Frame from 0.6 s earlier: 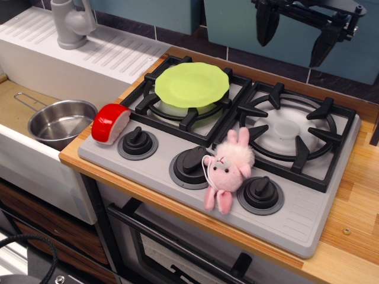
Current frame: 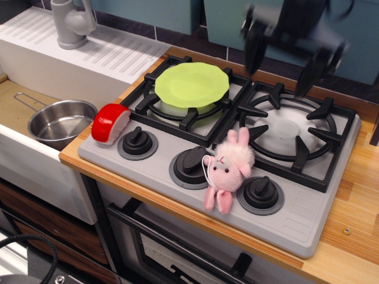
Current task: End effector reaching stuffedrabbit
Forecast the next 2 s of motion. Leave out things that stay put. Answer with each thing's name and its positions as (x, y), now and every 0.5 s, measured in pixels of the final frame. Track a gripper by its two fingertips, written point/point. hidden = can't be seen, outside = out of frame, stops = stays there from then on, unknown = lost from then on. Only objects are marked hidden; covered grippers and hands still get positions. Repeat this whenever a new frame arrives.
black robot gripper: (250, 74)/(299, 96) (228, 122)/(276, 144) (210, 153)/(256, 177) (199, 175)/(243, 198) (200, 176)/(242, 197)

